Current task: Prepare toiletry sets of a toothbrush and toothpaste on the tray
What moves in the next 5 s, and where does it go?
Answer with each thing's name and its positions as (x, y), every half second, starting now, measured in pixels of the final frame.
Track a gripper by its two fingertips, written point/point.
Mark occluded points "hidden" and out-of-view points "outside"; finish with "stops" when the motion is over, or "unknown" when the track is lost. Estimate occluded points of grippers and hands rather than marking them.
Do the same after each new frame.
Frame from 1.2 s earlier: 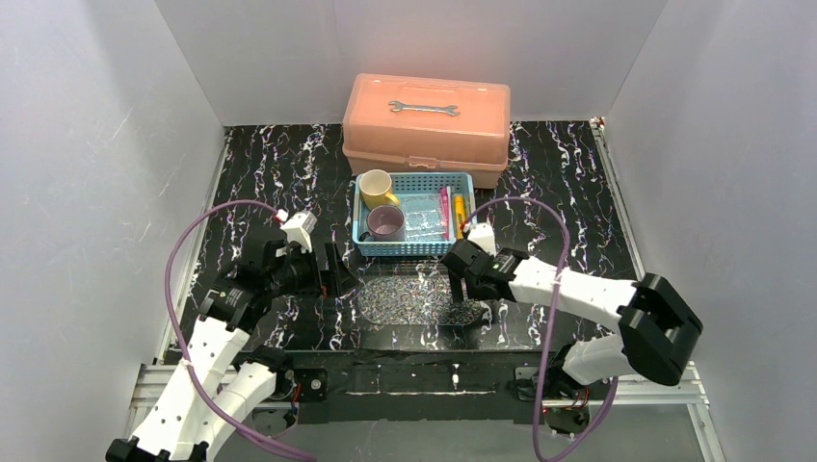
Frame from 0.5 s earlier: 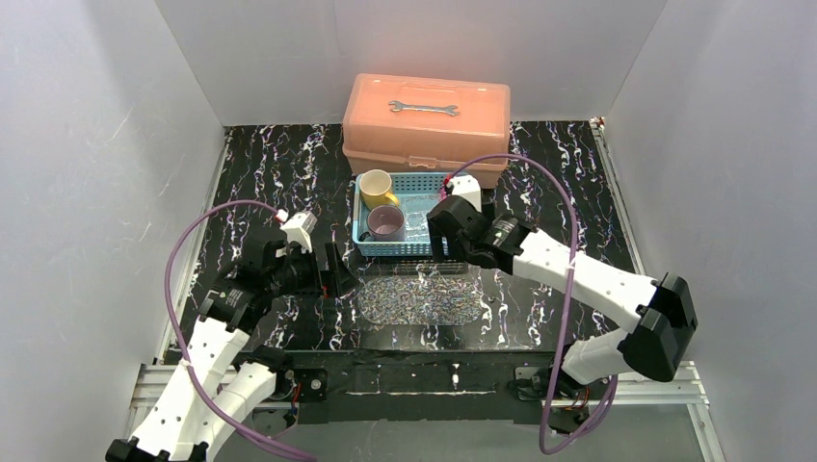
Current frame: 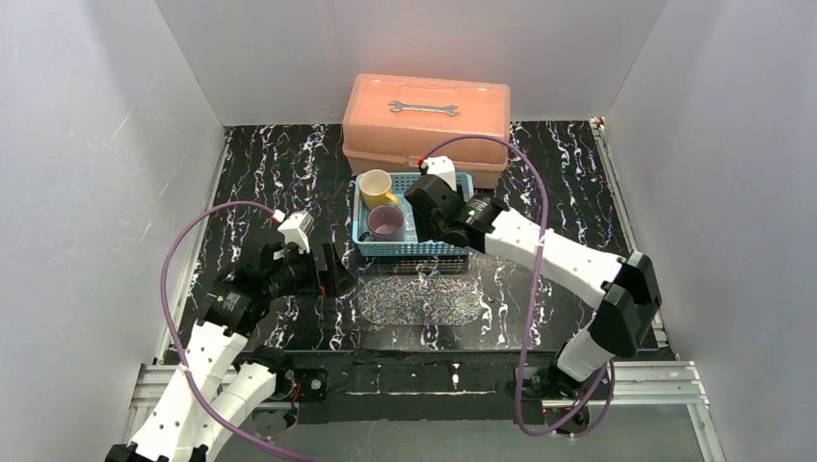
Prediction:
clear plastic holder: (423, 216) (423, 216) (423, 216) (423, 216) (423, 216) (423, 216) (423, 213) (424, 207) (433, 199) (432, 219) hidden
robot's right gripper: (425, 228)/(449, 223) (418, 220)/(436, 217) (418, 216)/(433, 214) (418, 217)/(432, 216) (419, 220)/(430, 219) (420, 220)/(428, 219) (421, 216)/(429, 216) (425, 201)/(433, 201) (436, 200)/(445, 200) (435, 232)/(445, 232) (425, 271)/(434, 270)

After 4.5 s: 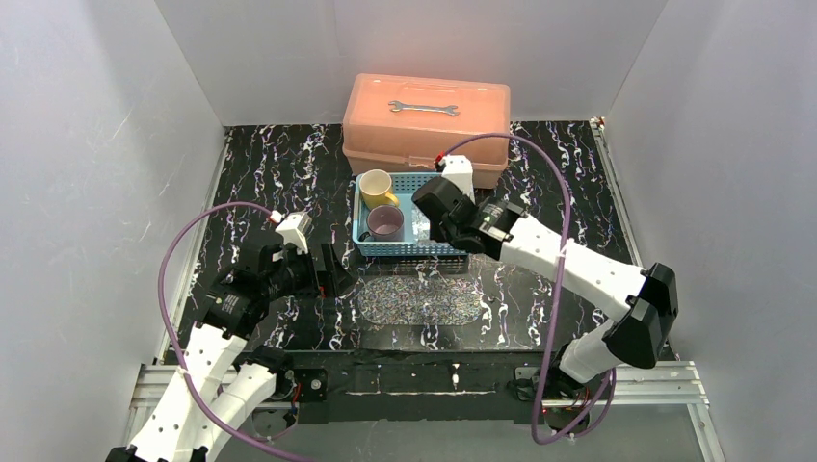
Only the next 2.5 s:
robot's right gripper: (436, 225)/(445, 225) (427, 266)/(436, 265) (426, 289)/(435, 288) (426, 297)/(435, 297) (421, 299)/(430, 299) (419, 299)/(427, 299)

